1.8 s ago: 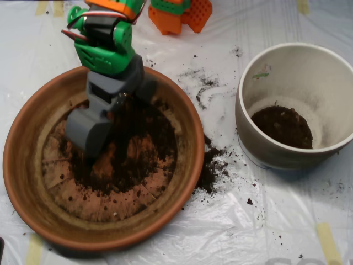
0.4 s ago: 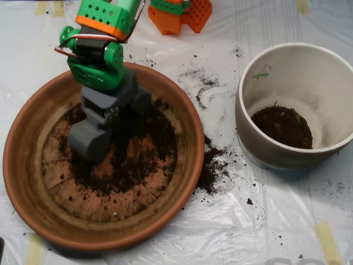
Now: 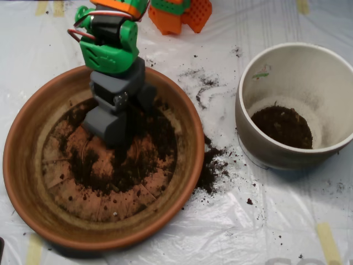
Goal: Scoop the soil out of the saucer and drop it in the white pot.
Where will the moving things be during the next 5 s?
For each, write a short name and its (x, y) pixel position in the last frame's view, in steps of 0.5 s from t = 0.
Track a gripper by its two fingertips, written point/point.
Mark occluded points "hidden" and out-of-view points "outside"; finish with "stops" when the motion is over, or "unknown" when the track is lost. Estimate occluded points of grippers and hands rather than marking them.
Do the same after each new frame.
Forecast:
gripper: (123, 124)/(102, 141) (134, 124)/(134, 125) (159, 122)/(159, 122) (200, 114)/(200, 114) (293, 93)/(294, 94) (294, 87)/(335, 112) (252, 84)/(281, 112) (169, 118)/(180, 157) (155, 115)/(173, 151) (152, 123)/(166, 156) (151, 131)/(163, 167)

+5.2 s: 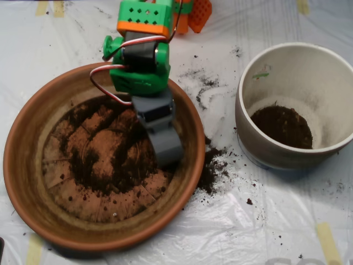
gripper: (152, 130)/(165, 168) (153, 131)/(158, 138) (151, 124)/(151, 124) (153, 126)/(153, 126) (225, 97)/(225, 97) (290, 74)/(311, 86) (269, 82)/(304, 112) (179, 114)/(174, 162) (141, 117)/(119, 179) (136, 117)/(116, 184) (128, 135)/(104, 202)

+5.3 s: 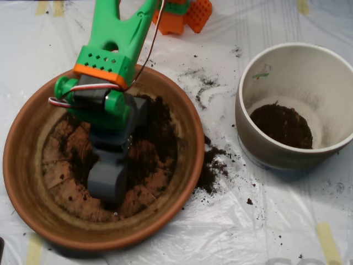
gripper: (126, 143)/(106, 203) (124, 146)/(109, 191) (124, 135)/(116, 155) (138, 120)/(137, 123) (152, 116)/(148, 137) (135, 116)/(119, 168) (124, 136)/(122, 142) (134, 127)/(134, 128) (151, 127)/(151, 127) (233, 93)/(233, 93) (284, 81)/(313, 93)

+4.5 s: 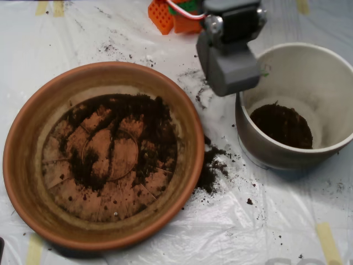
gripper: (233, 93)/(233, 93) (284, 81)/(313, 93) (219, 99)/(231, 128) (129, 118)/(103, 169) (115, 121)/(85, 187) (99, 145)/(70, 195) (88, 147)/(76, 166) (89, 145)/(72, 177) (108, 135)/(99, 155) (125, 123)/(125, 123) (151, 122)/(151, 123)

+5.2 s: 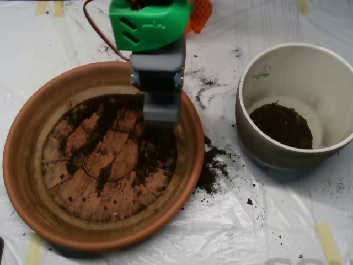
gripper: (164, 120)/(164, 120) (248, 102)/(248, 102) (299, 82)/(341, 104) (209, 97)/(230, 127) (147, 111)/(149, 148) (144, 117)/(151, 174) (142, 129)/(155, 187) (144, 130)/(163, 180) (143, 126)/(155, 153) (146, 116)/(146, 116) (143, 118)/(143, 118)

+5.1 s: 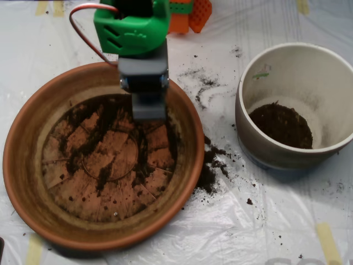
gripper: (149, 115)/(149, 115) (217, 102)/(217, 102) (293, 80)/(293, 80) (275, 90)/(321, 120) (150, 115)/(150, 159) (134, 113)/(133, 174) (129, 126)/(128, 192) (136, 133)/(140, 184) (129, 130)/(133, 168) (125, 123)/(128, 142) (130, 114)/(130, 114)

